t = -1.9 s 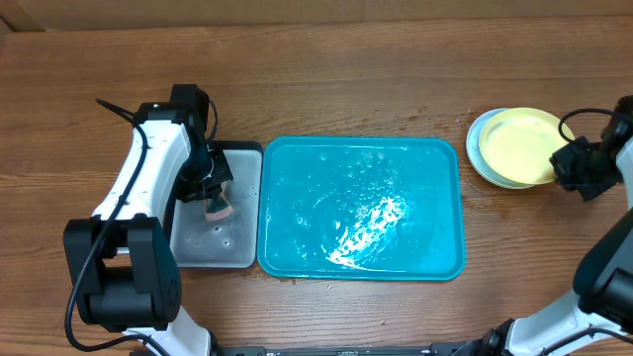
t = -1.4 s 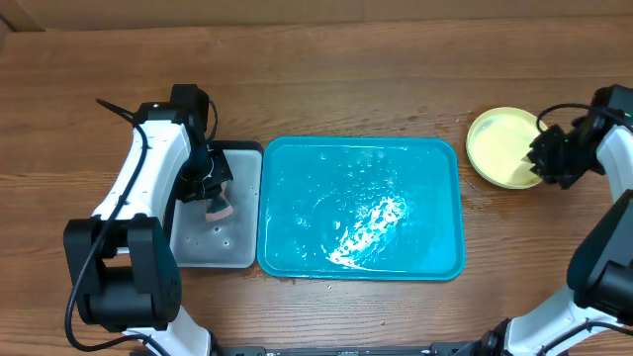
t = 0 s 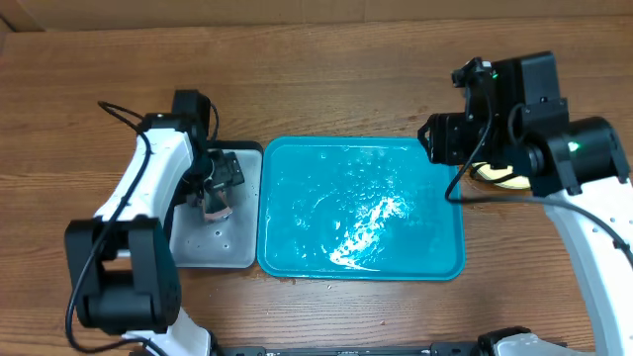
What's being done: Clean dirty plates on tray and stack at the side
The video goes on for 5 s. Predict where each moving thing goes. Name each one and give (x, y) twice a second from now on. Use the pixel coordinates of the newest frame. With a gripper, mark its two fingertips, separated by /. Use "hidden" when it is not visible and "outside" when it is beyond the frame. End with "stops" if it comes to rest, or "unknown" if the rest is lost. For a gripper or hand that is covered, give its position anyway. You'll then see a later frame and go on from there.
robot's left gripper: (187, 198)/(232, 182) (144, 155)/(206, 138) (112, 246)/(183, 230) (113, 262)/(184, 245) stops
robot's right gripper: (419, 137)/(451, 133) (424, 138)/(463, 130) (424, 138)/(464, 130) (416, 139)/(472, 127) (415, 135)/(471, 122) (415, 135)/(471, 122) (425, 115)/(484, 103) (463, 175)/(513, 164) (463, 191)/(508, 181) (466, 196)/(509, 193) (466, 198)/(513, 198)

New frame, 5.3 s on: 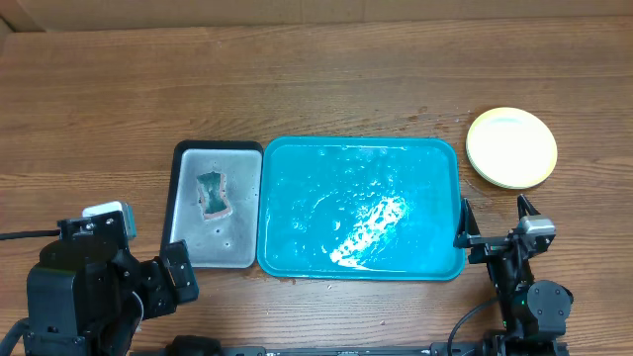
robot's left gripper: (114, 263)/(185, 246) (114, 263)/(185, 246) (114, 263)/(185, 246) (114, 267)/(185, 250) (150, 157)/(219, 163) (201, 185)/(257, 205) (192, 191)/(249, 207) (206, 203)/(257, 219) stops

